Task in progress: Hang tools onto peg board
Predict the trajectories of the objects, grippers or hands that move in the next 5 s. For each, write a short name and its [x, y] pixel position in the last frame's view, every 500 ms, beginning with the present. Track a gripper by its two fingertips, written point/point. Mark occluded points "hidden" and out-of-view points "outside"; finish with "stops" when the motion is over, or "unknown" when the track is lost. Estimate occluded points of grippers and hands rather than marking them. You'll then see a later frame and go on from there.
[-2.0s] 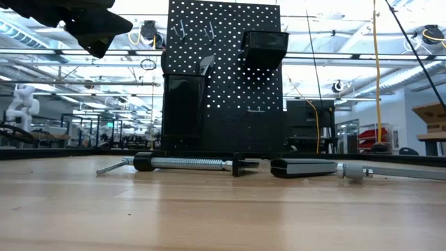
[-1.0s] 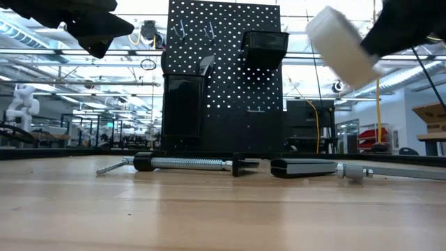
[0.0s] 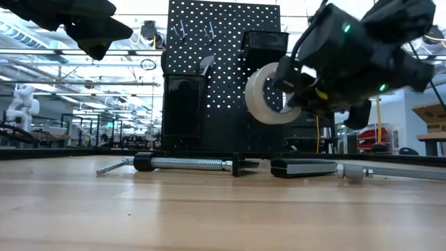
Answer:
roll of masking tape: [274, 93] [268, 111] [261, 113] [257, 116] [258, 119] [256, 123] stops
robot's left gripper: [129, 33]/[112, 12] [130, 32]/[112, 13] [130, 33]/[113, 13] [130, 33]/[113, 13] [130, 33]/[113, 13] [130, 33]/[113, 13] [130, 33]/[113, 13] [130, 33]/[113, 14] [128, 32]/[110, 12] [115, 36]/[91, 13] [161, 65]/[147, 55]
robot's right gripper: [290, 103]/[295, 105] [285, 118]/[290, 121] [274, 116]/[279, 118] [274, 119]/[279, 120] [272, 120]/[280, 122] [268, 122]/[279, 124] [266, 121]/[282, 123] [265, 119]/[281, 119] [262, 99]/[278, 96] [246, 50]/[257, 59] [265, 42]/[269, 62]

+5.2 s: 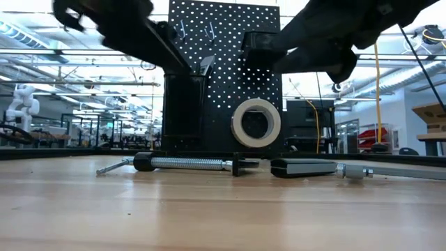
black C-clamp: [187, 162] [187, 162] [187, 162] [187, 162] [193, 150] [198, 100] [202, 50] [199, 32] [195, 23] [190, 14] [189, 10]
robot's left gripper: [188, 73]/[177, 70] [202, 130]/[191, 134] [197, 158]/[186, 161] [191, 166]/[183, 168] [196, 155]/[191, 157] [200, 116]/[194, 120] [198, 48]/[197, 52] [187, 12]/[187, 17] [185, 1]/[185, 8] outside/[180, 5] outside/[185, 5]
robot's right gripper: [270, 49]/[273, 69] [284, 43]/[282, 67] [288, 48]/[285, 71] [287, 48]/[285, 70] [287, 48]/[284, 70] [288, 48]/[285, 70] [294, 45]/[290, 69] [293, 45]/[289, 69] [291, 47]/[287, 69] [286, 50]/[283, 70] [281, 54]/[279, 71]

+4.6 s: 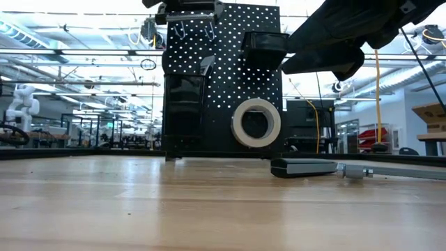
black C-clamp: [190, 12] [189, 10] [158, 1] [176, 12] [184, 20] [192, 27] [192, 29] [192, 31] [193, 34] stops
robot's left gripper: [181, 2]/[181, 8] outside/[183, 4] outside outside [180, 5]/[180, 12] [187, 10]/[187, 17] [185, 9]/[186, 16] [185, 18]/[185, 25] [188, 24]/[188, 30] [189, 25]/[189, 32] [189, 25]/[188, 34]
robot's right gripper: [283, 51]/[281, 70] [281, 57]/[279, 73] [284, 68]/[283, 81] [274, 71]/[276, 82] [272, 73]/[275, 83] [271, 77]/[274, 86] stops

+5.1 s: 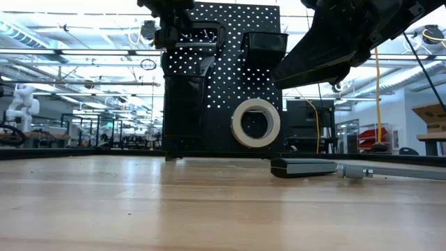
black C-clamp: [194, 37] [194, 36] [197, 32] [196, 31] [197, 29] [197, 27] [196, 25] [190, 26] stops
robot's left gripper: [189, 26]/[188, 35] [191, 26]/[190, 35] [193, 21]/[192, 30] [192, 23]/[190, 32] [193, 18]/[192, 26] [191, 20]/[189, 28] [192, 13]/[191, 21] [185, 15]/[184, 23] [178, 16]/[177, 24] [181, 14]/[180, 23] [184, 14]/[183, 22]
robot's right gripper: [272, 77]/[274, 86] [272, 77]/[274, 86] [272, 77]/[274, 86] [272, 77]/[274, 86] [272, 77]/[274, 86] [272, 77]/[274, 86] [272, 77]/[274, 86] outside/[251, 17] outside [222, 6]/[223, 7] [218, 15]/[218, 15]

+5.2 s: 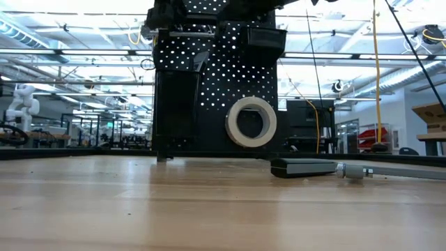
black C-clamp: [189, 27] [189, 27] [186, 29] [185, 33] [188, 34] [188, 35] [189, 42] [190, 43] [187, 43] stops
robot's left gripper: [186, 13]/[185, 21] [183, 9]/[182, 23] [181, 5]/[181, 20] [181, 6]/[181, 20] [178, 8]/[180, 22] [175, 8]/[177, 22] [171, 7]/[175, 19] [166, 3]/[170, 14] outside [140, 6]/[145, 7] [159, 24]/[165, 21]
robot's right gripper: [219, 17]/[219, 17] [219, 18]/[219, 18] [219, 20]/[219, 20] [218, 21]/[218, 21] [219, 25]/[219, 25] [219, 26]/[219, 26] [219, 28]/[219, 28] [221, 25]/[221, 25] [222, 11]/[222, 11] [236, 19]/[236, 19] outside

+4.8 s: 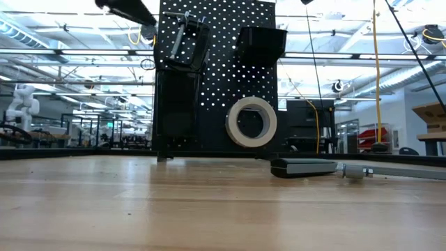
black C-clamp: [186, 43] [186, 43] [186, 43] [186, 43] [188, 40] [183, 33] [180, 19] [174, 3] hidden hidden hidden
robot's left gripper: [150, 24]/[156, 24] [164, 29]/[169, 19] [171, 39]/[176, 32] [179, 48]/[186, 43] [182, 45]/[184, 43] [181, 34]/[181, 33] [180, 20]/[181, 19] outside outside outside outside

